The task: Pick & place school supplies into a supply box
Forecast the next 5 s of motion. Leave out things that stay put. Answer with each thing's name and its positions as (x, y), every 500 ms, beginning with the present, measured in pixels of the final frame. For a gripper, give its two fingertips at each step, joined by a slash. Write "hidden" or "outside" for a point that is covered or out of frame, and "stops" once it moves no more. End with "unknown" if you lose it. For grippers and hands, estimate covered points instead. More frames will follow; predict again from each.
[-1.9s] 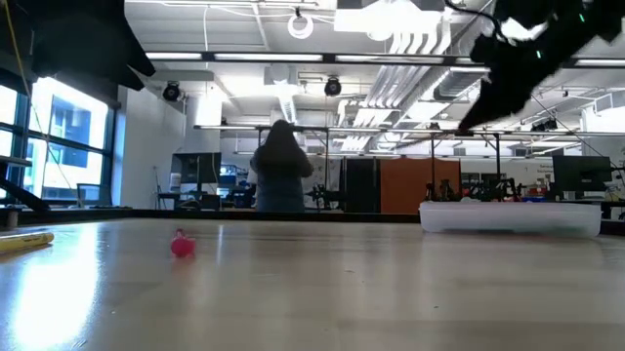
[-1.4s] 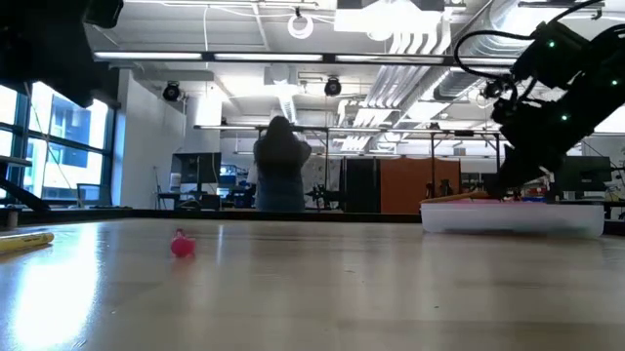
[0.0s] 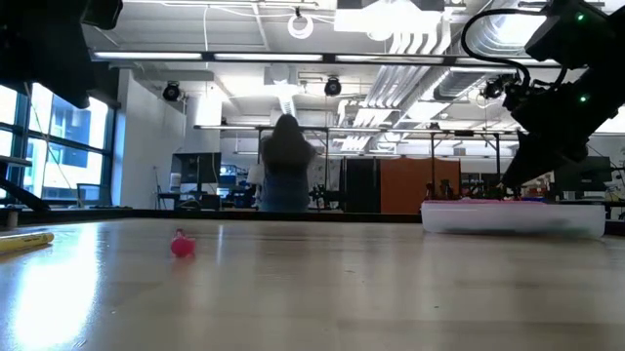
yellow highlighter: (21, 242) (21, 242) (21, 242) (21, 242) (21, 242) (21, 242) (21, 242) (27, 242) (40, 243) stops
robot's left gripper: (86, 105)/(92, 85) (86, 105)/(93, 85) (86, 105)/(93, 85) (86, 105)/(93, 85) (86, 105)/(93, 85) (133, 98)/(135, 87) (114, 137)/(116, 125) (5, 215)/(33, 210) outside/(14, 238) outside outside
robot's right gripper: (505, 184)/(509, 185) (442, 108)/(445, 116) (433, 76)/(434, 86) outside/(429, 6) (389, 31)/(384, 42) (347, 58)/(341, 67) (337, 78)/(332, 85) (338, 79)/(332, 85) (335, 79)/(331, 84) (335, 76)/(331, 80) (333, 66)/(329, 70)

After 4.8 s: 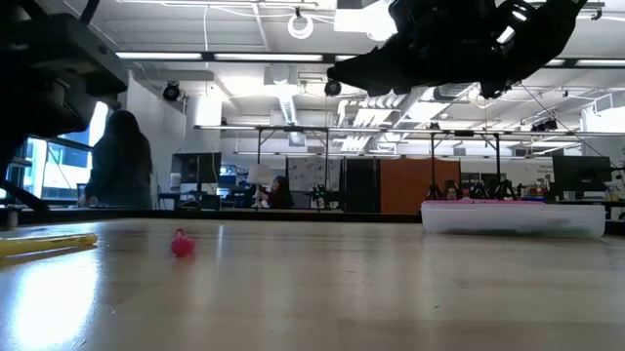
dark patterned pencil: hidden hidden hidden hidden (164, 223) (199, 211) (265, 163) (323, 101) (328, 94) (331, 89) (333, 88)
robot's left gripper: outside outside outside (130, 231)/(136, 231) (177, 218)/(183, 218) (197, 212)/(203, 212) (285, 155)/(290, 153) (333, 84)/(337, 80) (336, 75)/(340, 71) stops
robot's right gripper: (334, 70)/(330, 73) (333, 68)/(329, 72) (333, 68)/(329, 71) (333, 67)/(329, 71) (333, 69)/(329, 72) (337, 80)/(332, 85) (338, 126)/(335, 136) (326, 100)/(323, 111) (323, 82)/(319, 93) (322, 81)/(320, 88) (321, 84)/(320, 86)

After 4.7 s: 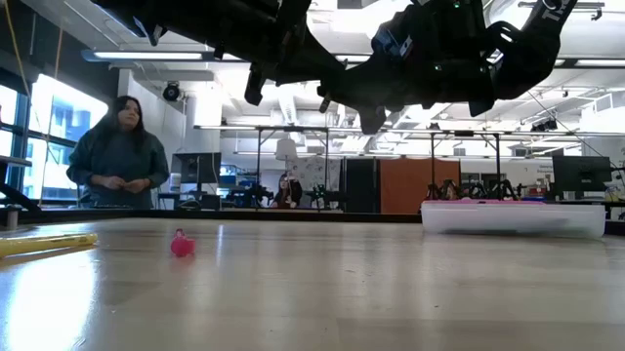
dark patterned pencil: (333, 88) (333, 92) (334, 101) (361, 116) (427, 139) (494, 161) (509, 196) hidden hidden hidden hidden
robot's left gripper: (339, 74)/(343, 69) (340, 76)/(344, 71) (333, 93)/(337, 90) (330, 94)/(334, 91) (322, 99)/(335, 90) (318, 107)/(330, 101) (319, 106)/(330, 100) (315, 103)/(327, 97) (263, 94)/(271, 86) (137, 163)/(147, 152) outside/(17, 223)
robot's right gripper: (321, 83)/(320, 86) (321, 85)/(320, 87) (322, 108)/(322, 109) (322, 106)/(322, 108) (331, 125)/(331, 126) (488, 172)/(489, 172) (504, 204)/(506, 202) (406, 158)/(407, 160) (341, 91)/(337, 98) (302, 117)/(301, 118) (303, 125)/(304, 126)

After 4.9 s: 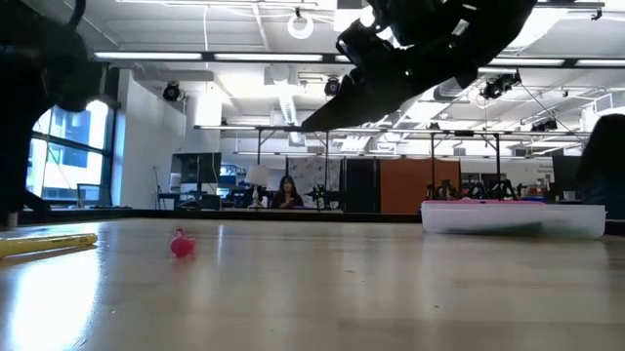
yellow highlighter: (43, 244) (48, 244) (49, 243) (61, 240) (100, 235) (142, 230) (154, 229) (154, 229) (154, 229) (165, 229) (191, 226)
robot's left gripper: outside/(18, 207) (18, 236)/(40, 229) (54, 237)/(76, 230) (93, 249)/(108, 246) (148, 223)/(151, 223) (200, 218)/(204, 219) (235, 202)/(244, 204) (200, 161)/(211, 161) (176, 201)/(188, 199) (186, 234)/(198, 233) (195, 238)/(199, 238)
robot's right gripper: (304, 125)/(304, 126) (301, 119)/(301, 120) (300, 118)/(301, 119) (302, 122)/(302, 123) (302, 122)/(302, 123) (304, 126)/(305, 127) (308, 134)/(308, 135) stops

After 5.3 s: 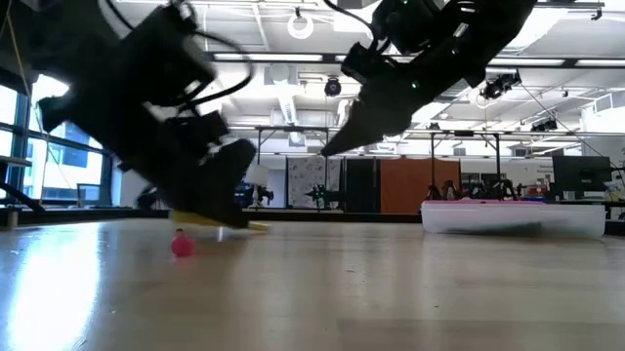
yellow highlighter: (219, 221) (314, 172) (323, 156) (324, 151) (326, 149) (341, 153) (413, 183) (462, 187) (504, 184) (506, 189) hidden
robot's left gripper: (240, 226)/(244, 225) (337, 175)/(340, 174) (362, 145)/(365, 144) (348, 160)/(350, 159) (353, 154)/(357, 153) (353, 152)/(361, 150) (342, 152)/(354, 151) (341, 153)/(353, 153) (336, 158)/(347, 159) stops
robot's right gripper: (323, 153)/(324, 153) (353, 178)/(349, 174) (355, 178)/(351, 172) (352, 175)/(349, 171) (351, 174)/(350, 172) (351, 174)/(351, 174) (428, 190)/(427, 189) (470, 174)/(470, 173) (516, 195)/(516, 195) (531, 210)/(530, 208) (508, 202)/(504, 194)

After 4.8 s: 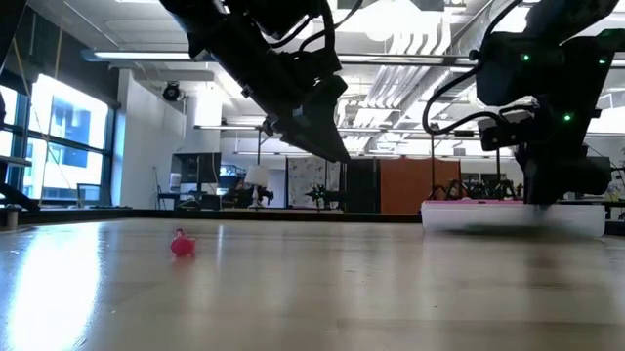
pink highlighter: (183, 245) (183, 245) (183, 245) (183, 245) (184, 246) (232, 240) (279, 234) (278, 234) (277, 233) (269, 233) (263, 233)
robot's left gripper: (336, 159)/(347, 159) (312, 135)/(319, 134) (210, 138)/(207, 136) (186, 160)/(157, 159) (191, 218)/(150, 232) (193, 245)/(171, 249) (288, 212)/(287, 213) (307, 173)/(308, 173) (289, 72)/(290, 71) (284, 59)/(285, 58) (280, 53)/(281, 53)
robot's right gripper: (533, 214)/(530, 206) (446, 156)/(447, 151) (345, 79)/(344, 88) (346, 105)/(347, 111) (352, 110)/(351, 116) (357, 119)/(356, 123) (363, 132)/(363, 136) (323, 171)/(321, 175) (298, 249)/(301, 245) (296, 251)/(299, 247) (293, 184)/(294, 184)

